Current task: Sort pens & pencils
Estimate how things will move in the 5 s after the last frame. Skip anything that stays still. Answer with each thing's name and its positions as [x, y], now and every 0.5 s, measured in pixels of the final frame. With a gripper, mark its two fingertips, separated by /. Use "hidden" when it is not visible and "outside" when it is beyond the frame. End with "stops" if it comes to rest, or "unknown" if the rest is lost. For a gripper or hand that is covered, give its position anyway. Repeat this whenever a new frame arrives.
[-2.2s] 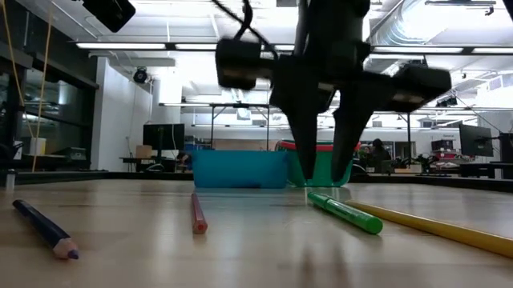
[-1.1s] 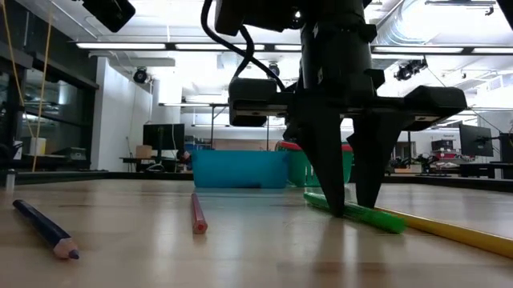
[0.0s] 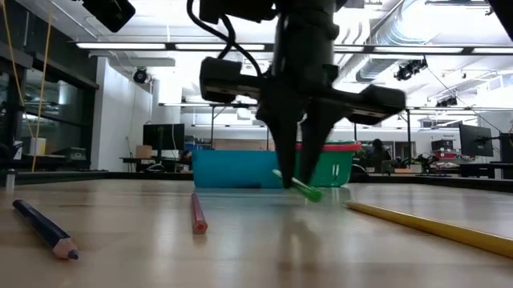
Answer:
green pen: [298, 186] [260, 156] [235, 138] [234, 127] [239, 126] hidden hidden hidden hidden hidden hidden
robot's left gripper: [116, 10]/[111, 6] [116, 10]/[111, 6] [116, 10]/[112, 6] [116, 10]/[112, 6] [119, 15]/[115, 11] [117, 11]/[113, 7] outside outside outside outside outside
robot's right gripper: [294, 188]/[297, 188] [255, 155]/[258, 155] [233, 135]/[235, 136] [235, 123]/[236, 124] [235, 122]/[238, 123] [216, 109]/[226, 116] [175, 45]/[187, 58] outside outside outside outside

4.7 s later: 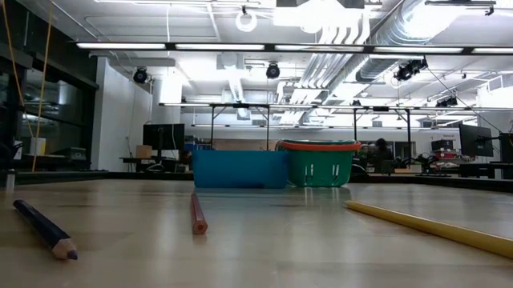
robot's right gripper: outside outside outside outside [393, 14]/[394, 39] [398, 52]/[410, 76] [427, 59]/[447, 80] [450, 102]/[479, 116] [340, 18]/[351, 40] [354, 12]/[354, 27] outside/[493, 82]

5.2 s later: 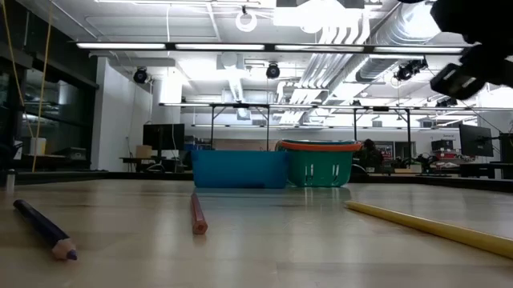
orange pencil: hidden hidden hidden hidden hidden hidden hidden hidden hidden [398, 165] [315, 127]
robot's right gripper: outside outside outside outside outside outside outside outside outside [423, 178]/[420, 177] [328, 130]/[327, 130]

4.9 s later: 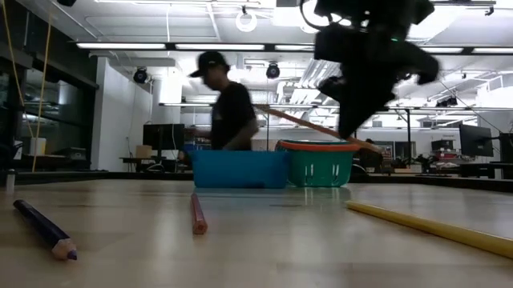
orange pencil: [318, 128] [304, 122] [298, 120] [304, 123] [309, 131] [312, 139] hidden hidden hidden hidden hidden
robot's right gripper: [343, 139]/[341, 139] [306, 121]/[305, 121] [305, 124]/[306, 125] [310, 127]/[311, 127] [317, 130]/[317, 130] [315, 140]/[316, 141] [311, 138]/[314, 140] [300, 131]/[304, 134] [262, 60]/[262, 67] outside/[260, 3] outside/[316, 8]

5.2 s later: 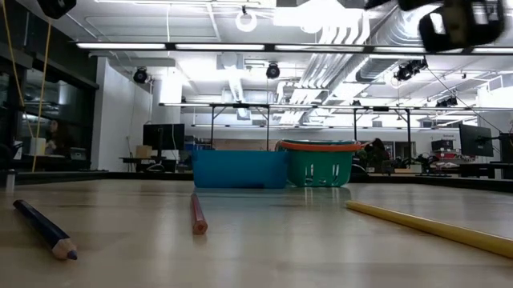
robot's right gripper: outside/[362, 9] [348, 72]/[360, 86] [339, 134]/[355, 138] [388, 161]/[413, 162] [388, 190]/[411, 188] [389, 215]/[414, 214] [398, 214]/[424, 213] [402, 214]/[428, 213] [379, 128]/[402, 130] [386, 79]/[404, 81] [359, 96]/[377, 99]

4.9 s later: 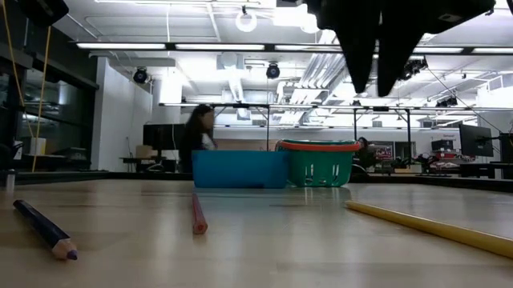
robot's right gripper: [363, 96]/[382, 98] outside outside [341, 2]/[354, 16] [383, 92]/[403, 101] [383, 124]/[405, 128] [396, 152]/[421, 155] [398, 169]/[419, 172] [414, 192]/[436, 194] [408, 191]/[430, 194] [414, 230]/[438, 232]

